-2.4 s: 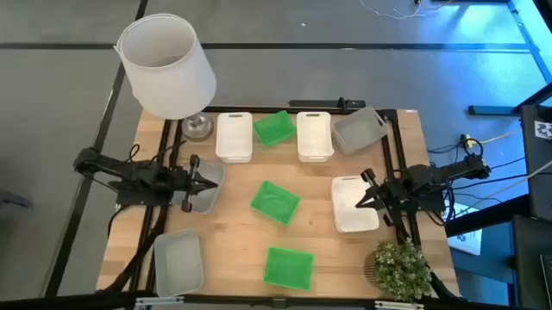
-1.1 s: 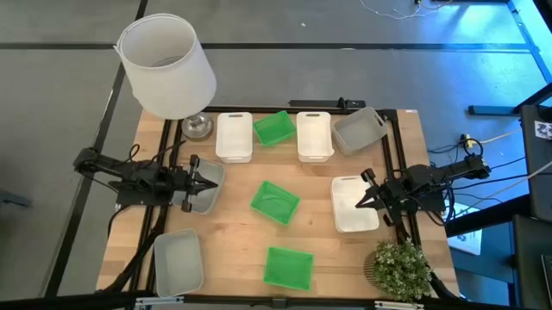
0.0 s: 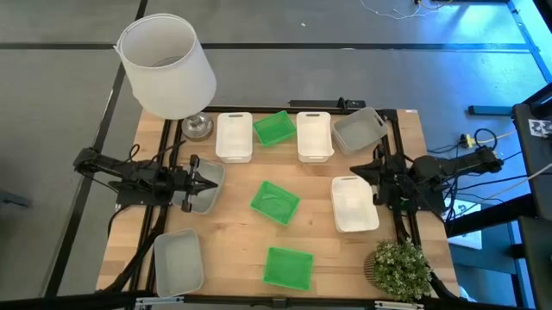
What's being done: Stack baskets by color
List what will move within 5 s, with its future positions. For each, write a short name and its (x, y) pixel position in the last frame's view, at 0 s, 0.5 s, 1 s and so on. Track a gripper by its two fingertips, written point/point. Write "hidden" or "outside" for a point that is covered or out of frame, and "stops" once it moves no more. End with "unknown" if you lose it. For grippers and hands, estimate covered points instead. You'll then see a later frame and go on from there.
white plastic basket: (354, 204) (354, 204) (354, 204) (354, 204) (354, 204) (354, 204) (354, 204) (341, 209) (314, 195) (310, 193) (310, 194)
green plastic basket: (275, 202) (275, 202) (275, 202) (275, 202) (275, 202) (275, 202) (275, 202) (275, 202) (259, 192) stops
robot's left gripper: (217, 185)/(217, 185) (213, 168)/(213, 168) (219, 166)/(219, 166) (225, 165)/(225, 165) stops
robot's right gripper: (350, 168)/(350, 168) (353, 167)/(353, 166) (348, 178)/(351, 171) (340, 183)/(342, 175) (344, 183)/(346, 175) (345, 181)/(346, 173) (345, 181)/(345, 174) (340, 185)/(340, 185) (333, 179)/(333, 179) (333, 182)/(333, 182) (332, 186)/(332, 186)

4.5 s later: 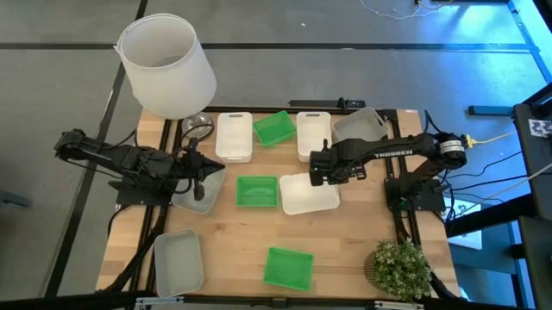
white plastic basket: (310, 193) (310, 194) (307, 192) (306, 192) (305, 192) (305, 192) (305, 192) (305, 192) (305, 191) (305, 189) (303, 182)
robot's left gripper: (225, 166)/(225, 166) (225, 167)/(225, 167) (225, 168)/(225, 168) (228, 166)/(228, 166) (237, 157)/(237, 160) (259, 183)/(257, 188) (282, 204)/(279, 208) (287, 212)/(284, 216) (290, 210)/(287, 214) (291, 206)/(289, 210) (285, 211)/(285, 211)
robot's right gripper: (333, 182)/(333, 182) (332, 186)/(332, 186) (328, 184)/(332, 184) (321, 164)/(326, 162) (315, 165)/(318, 161) (316, 169)/(318, 164) (325, 169)/(326, 162) stops

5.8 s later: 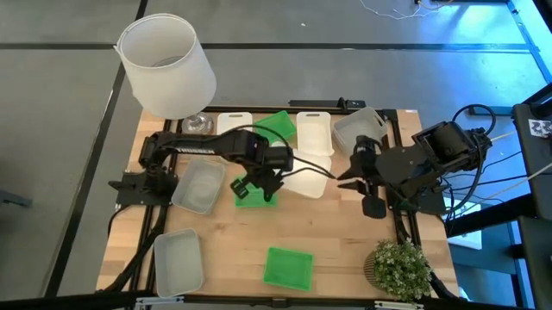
white plastic basket: (301, 171) (299, 169) (302, 173) (299, 176) (297, 180) (294, 184) (295, 186) (293, 186) (295, 181) (298, 175) (304, 169)
robot's left gripper: (266, 182)/(266, 182) (267, 174)/(267, 174) (265, 181)/(265, 181) (263, 182)/(263, 182) (261, 183)/(261, 183) (259, 190)/(259, 190) (260, 192)/(260, 192) (260, 191)/(260, 191) (260, 191)/(260, 191) (277, 190)/(273, 193) (286, 169)/(283, 173)
robot's right gripper: (339, 188)/(338, 181) (342, 198)/(340, 192) (332, 194)/(330, 188) (329, 190)/(328, 189) (327, 196)/(324, 187) (326, 193)/(321, 184) (326, 196)/(320, 187) (322, 199)/(316, 191) (320, 199)/(320, 199) (319, 198)/(319, 198) (322, 194)/(322, 194)

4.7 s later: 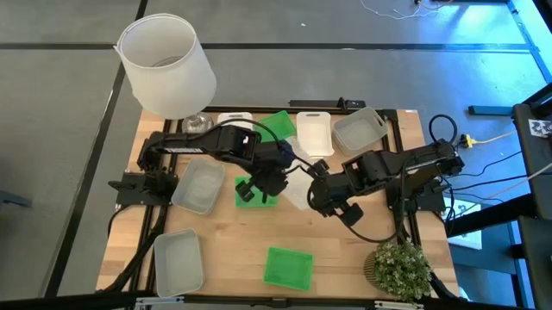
white plastic basket: (299, 173) (307, 166) (309, 165) (310, 166) (312, 162) (317, 149) (322, 137) (323, 132) (319, 139) (316, 146) (314, 147)
white plastic basket: (315, 137) (315, 137) (315, 137) (315, 137) (315, 137) (315, 137) (315, 137) (315, 139) (315, 144) (316, 149) (314, 151)
robot's left gripper: (281, 182)/(277, 185) (288, 165)/(284, 169) (288, 164)/(284, 168) (285, 168)/(284, 169) (292, 160)/(288, 163) (291, 148)/(289, 152) (260, 121)/(259, 127) (242, 116)/(242, 123) (239, 113)/(239, 119) stops
robot's right gripper: (320, 198)/(320, 198) (322, 194)/(322, 194) (322, 195)/(322, 195) (323, 196)/(323, 196) (321, 196)/(321, 196) (318, 182)/(318, 182) (327, 162)/(327, 162) (316, 147)/(316, 147) (316, 155)/(316, 155) (315, 167)/(315, 167) (315, 169)/(315, 169)

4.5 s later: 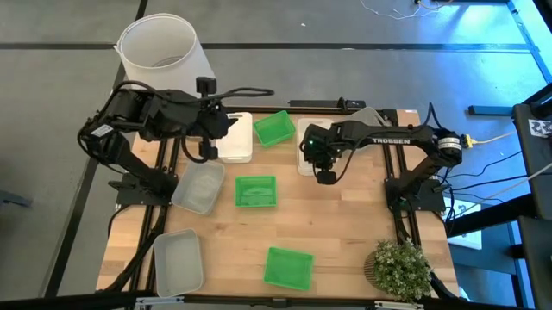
robot's left gripper: (238, 110)/(238, 116) (238, 110)/(238, 116) (238, 110)/(238, 116) (236, 111)/(236, 117) (229, 132)/(230, 138) (230, 140)/(230, 142) (229, 138)/(229, 145) (244, 152)/(244, 158) stops
robot's right gripper: (315, 167)/(315, 167) (315, 169)/(315, 169) (315, 170)/(315, 170) (314, 169)/(313, 166) (308, 161)/(307, 158) (309, 167)/(308, 163) (310, 175)/(309, 171) (316, 178)/(315, 174) stops

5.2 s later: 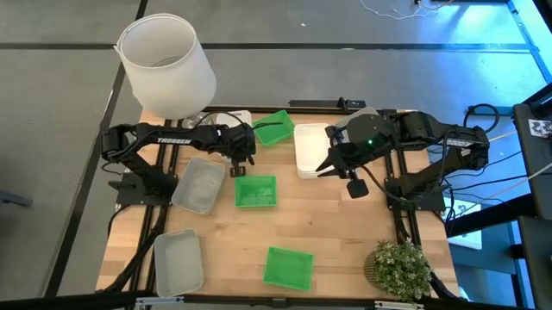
white plastic basket: (313, 149) (313, 149) (313, 149) (313, 149) (313, 149) (308, 151) (301, 153) (297, 153) stops
white plastic basket: (314, 152) (314, 152) (314, 152) (314, 152) (313, 152) (308, 153) (301, 155) (297, 156) stops
white plastic basket: (235, 135) (257, 135) (279, 135) (302, 135) (311, 141) (306, 143) (300, 146) (297, 149) stops
robot's left gripper: (248, 156)/(248, 156) (255, 145)/(255, 145) (275, 155)/(275, 155) (309, 165)/(309, 165) (322, 167)/(322, 167) (316, 165)/(316, 165) (308, 172)/(308, 172) (300, 171)/(300, 173) (300, 169)/(299, 174) (273, 170)/(272, 174) (241, 182)/(241, 186)
robot's right gripper: (318, 177)/(316, 172) (322, 177)/(320, 172) (334, 176)/(332, 172) (336, 177)/(334, 172) (343, 174)/(341, 170) (344, 175)/(342, 170) (344, 175)/(342, 170) (344, 175)/(342, 170) (344, 175)/(342, 170) (346, 177)/(344, 173) (346, 189)/(344, 184)

